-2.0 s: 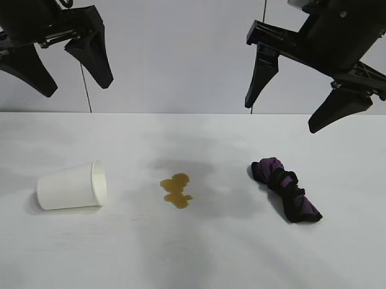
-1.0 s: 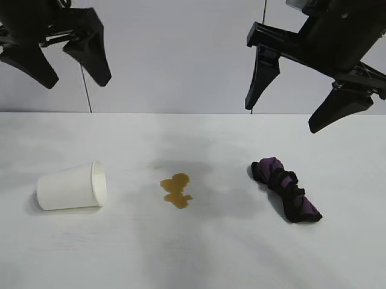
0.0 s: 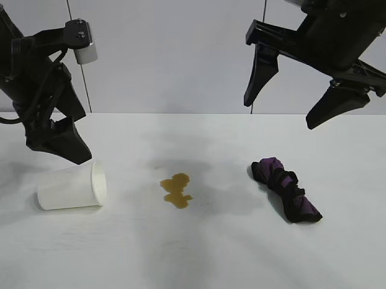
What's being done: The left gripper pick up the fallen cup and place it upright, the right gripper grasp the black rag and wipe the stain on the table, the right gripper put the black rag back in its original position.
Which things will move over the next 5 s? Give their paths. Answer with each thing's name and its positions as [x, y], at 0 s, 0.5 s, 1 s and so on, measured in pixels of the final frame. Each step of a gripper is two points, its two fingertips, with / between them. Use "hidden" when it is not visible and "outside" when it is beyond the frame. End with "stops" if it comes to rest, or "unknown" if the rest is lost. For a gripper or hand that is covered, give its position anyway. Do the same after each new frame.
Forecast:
white paper cup: [72, 187] [73, 186] [74, 185] [75, 184] [100, 149] [112, 137] [115, 165] [115, 183] [92, 189] stops
robot's left gripper: [92, 137]/[94, 164] [103, 176]/[101, 205] [103, 194]/[102, 218] [108, 190]/[107, 210] [126, 122]/[129, 134] [135, 117]/[139, 131] [139, 164]/[141, 180] [140, 169]/[142, 190] [139, 135]/[143, 154] [91, 115]/[118, 101] [85, 125]/[118, 108]

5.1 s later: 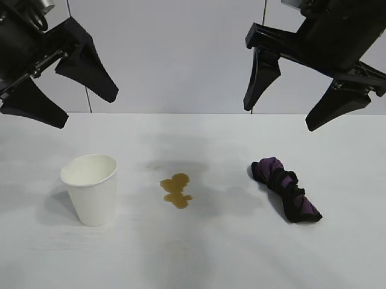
black and purple rag: [286, 190] [286, 190] [286, 190] [286, 190] [286, 190] [286, 190] [285, 189] [264, 179] [189, 166] [182, 197] [172, 197]
robot's left gripper: [85, 127]/[118, 109] [86, 125]/[121, 104] [87, 124]/[123, 96] [87, 125]/[123, 96] [66, 124]/[106, 101] [68, 122]/[109, 100] stops
robot's right gripper: [260, 115]/[299, 127] [261, 113]/[300, 124] [261, 113]/[299, 124] [263, 152]/[300, 159] [261, 168]/[297, 174] [269, 176]/[304, 180] [276, 200]/[299, 202] [263, 185]/[267, 186] [188, 170]/[192, 170] [182, 204]/[186, 204] [208, 178]/[211, 178]

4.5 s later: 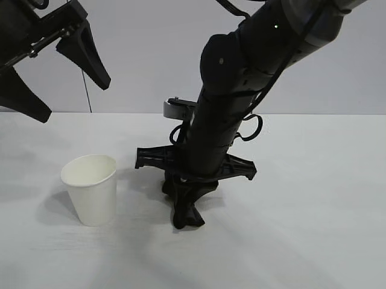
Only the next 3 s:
black and purple rag: [182, 197] [172, 197] [162, 196] [191, 185] [208, 187] stops
robot's right gripper: [181, 204]/[185, 205] [209, 178]/[212, 179] [152, 201]/[156, 201] [202, 191]/[205, 191] [200, 183]/[232, 182] [247, 98]/[283, 106] [259, 116]/[297, 123]

